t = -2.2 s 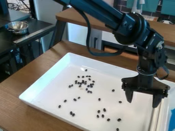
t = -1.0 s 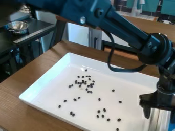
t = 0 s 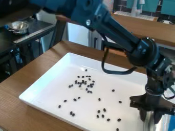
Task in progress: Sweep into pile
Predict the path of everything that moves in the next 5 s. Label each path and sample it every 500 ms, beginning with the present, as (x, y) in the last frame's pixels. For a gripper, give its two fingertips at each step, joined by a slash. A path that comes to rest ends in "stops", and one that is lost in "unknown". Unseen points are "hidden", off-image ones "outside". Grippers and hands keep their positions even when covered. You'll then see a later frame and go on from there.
silver metal bar: (150, 118) (128, 106) (99, 94) (93, 91) (87, 87) (90, 88) (133, 110) (147, 125) (130, 128) (107, 120) (93, 111)
black beans: (88, 94) (88, 94) (85, 93) (78, 91) (72, 90) (67, 89) (67, 89) (67, 89) (66, 90) (65, 90) (63, 89)
black robot gripper: (144, 121)/(156, 124) (122, 110)/(134, 112) (93, 96)/(104, 98) (87, 92)/(98, 94) (81, 88)/(92, 90) (85, 90)/(96, 92) (126, 113)/(139, 114) (140, 127)/(153, 127) (124, 129)/(137, 130) (102, 121)/(114, 123) (87, 111)/(98, 114)

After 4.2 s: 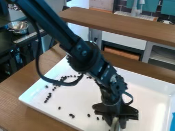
silver metal bar: (116, 126) (102, 116) (87, 107) (80, 101) (79, 96) (77, 91) (106, 105) (105, 115) (87, 115) (76, 109) (66, 100)
black beans: (66, 90) (64, 90) (62, 89) (59, 89) (56, 90) (53, 90) (53, 90) (53, 90) (52, 90) stops
white tray: (103, 101) (102, 102) (102, 102) (102, 102) (101, 102) (100, 102) stops
black robot gripper: (110, 126)/(123, 129) (96, 117)/(107, 120) (81, 107)/(92, 111) (75, 101)/(85, 104) (73, 97)/(84, 100) (72, 93)/(83, 95) (100, 108)/(113, 110) (99, 117)/(112, 119) (81, 115)/(93, 118) (69, 110)/(80, 113) (59, 102)/(69, 105)

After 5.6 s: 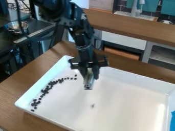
silver metal bar: (90, 75) (92, 84) (93, 84) (79, 82) (65, 81) (82, 81) (100, 81) (139, 106) (153, 117) (128, 126) (108, 122)
black beans: (52, 91) (52, 91) (52, 91) (51, 91) (49, 91) (48, 91) (47, 92) stops
black robot gripper: (85, 78)/(97, 79) (87, 87)/(98, 88) (88, 87)/(98, 88) (74, 86)/(84, 85) (60, 84)/(70, 82) (77, 85)/(88, 82) (95, 86)/(106, 82) (134, 110)/(146, 107) (149, 124)/(160, 120) (123, 130)/(135, 126) (102, 126)/(114, 125)

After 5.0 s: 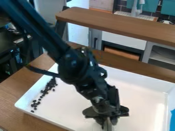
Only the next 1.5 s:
silver metal bar: (108, 122) (94, 113) (73, 107) (56, 98)
black robot gripper: (102, 126)/(114, 125) (89, 115)/(100, 115) (68, 109)/(79, 110) (50, 99)/(61, 101)

